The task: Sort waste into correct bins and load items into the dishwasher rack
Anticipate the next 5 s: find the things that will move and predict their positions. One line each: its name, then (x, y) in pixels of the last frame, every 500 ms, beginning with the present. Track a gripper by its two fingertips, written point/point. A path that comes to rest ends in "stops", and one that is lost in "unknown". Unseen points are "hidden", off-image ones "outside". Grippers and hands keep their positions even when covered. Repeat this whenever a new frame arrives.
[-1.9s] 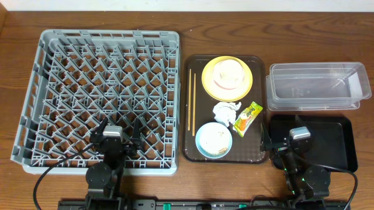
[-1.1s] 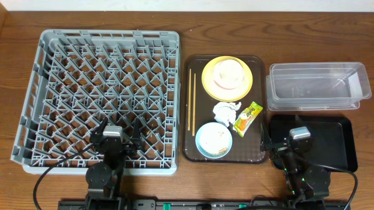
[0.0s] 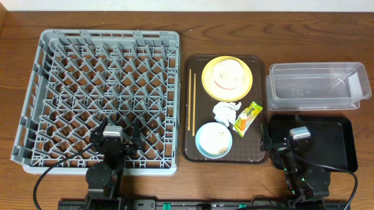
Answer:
robot's left gripper: (109, 114)/(139, 118) (109, 114)/(139, 118) (109, 114)/(139, 118) (109, 114)/(139, 118) (109, 114)/(139, 118) (116, 112)/(147, 124) (117, 61)/(153, 65) (175, 56)/(184, 55) (214, 88)/(219, 90) (211, 92)/(222, 94) (203, 85)/(210, 87)

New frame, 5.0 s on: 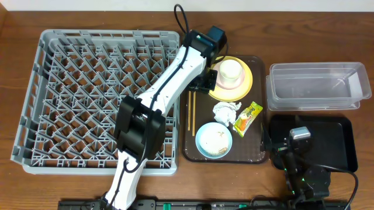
wooden chopstick: (194, 105) (194, 105) (194, 105) (195, 105) (187, 96) (178, 87) (174, 87) (170, 87) (167, 88) stops
robot's left gripper: (203, 85)/(210, 87) (201, 92)/(208, 94) (200, 96)/(207, 97) (203, 95)/(205, 96) (203, 88)/(204, 89) (173, 61)/(174, 61) (168, 60)/(169, 60) (164, 71)/(183, 72) (191, 85)/(207, 87) (208, 93)/(211, 94) (204, 83)/(211, 84)

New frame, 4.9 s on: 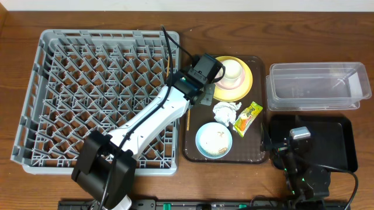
robot's left gripper: (204, 85)/(211, 87) (200, 88)/(206, 89) (195, 89)/(201, 90) (195, 87)/(201, 88) (206, 94)/(212, 95) (206, 94)/(212, 95) (200, 85)/(206, 87) (196, 84)/(202, 85) (196, 88)/(202, 90) (197, 88)/(204, 90) (201, 88)/(209, 90)

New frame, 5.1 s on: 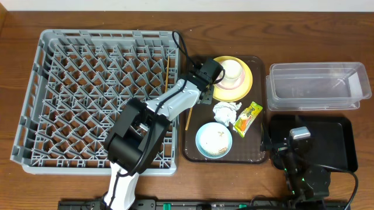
wooden chopstick: (193, 100) (198, 101) (185, 99) (172, 98) (163, 97) (169, 105) stops
robot's left gripper: (201, 89)/(209, 90) (204, 92)/(208, 92) (203, 87)/(204, 87) (175, 70)/(177, 70) (169, 80)/(170, 80) (168, 83)/(172, 83) (165, 83)/(178, 82) (77, 79)/(106, 66) (56, 97)/(88, 84) stops
robot's right gripper: (263, 122)/(294, 116) (263, 122)/(294, 116) (263, 122)/(294, 116) (263, 122)/(294, 116) (263, 122)/(294, 116) (263, 122)/(294, 116) (263, 122)/(295, 116) (256, 129)/(284, 121) (261, 70)/(293, 70) (224, 44)/(236, 45) (216, 72)/(224, 70)

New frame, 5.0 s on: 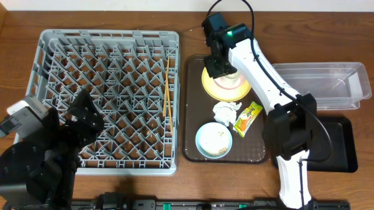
crumpled white napkin: (226, 113) (226, 113) (226, 113) (226, 113) (226, 113) (226, 114) (227, 116) (245, 94) (328, 43) (349, 59) (345, 44)
robot's right gripper: (216, 72)/(224, 70) (222, 74)/(229, 72) (227, 74)/(238, 72) (240, 101)/(253, 100) (229, 114)/(246, 114) (221, 107)/(240, 107) (227, 111)/(230, 111) (233, 98)/(233, 98) (338, 35)/(338, 35) (356, 55)/(356, 55) (349, 41)/(349, 41)

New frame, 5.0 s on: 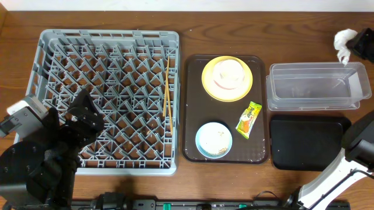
crumpled white napkin: (345, 44) (281, 42) (260, 20) (254, 11) (268, 22) (311, 42) (354, 62) (355, 79) (328, 93) stops
robot's right gripper: (349, 41)/(349, 41) (281, 37)/(281, 37) (260, 17)/(260, 17) (254, 17)/(254, 17) (257, 15)/(257, 15) (288, 4)/(288, 4) outside (362, 69)/(362, 69) (334, 82)/(343, 93) (320, 68)/(331, 81) (251, 101)/(267, 105)

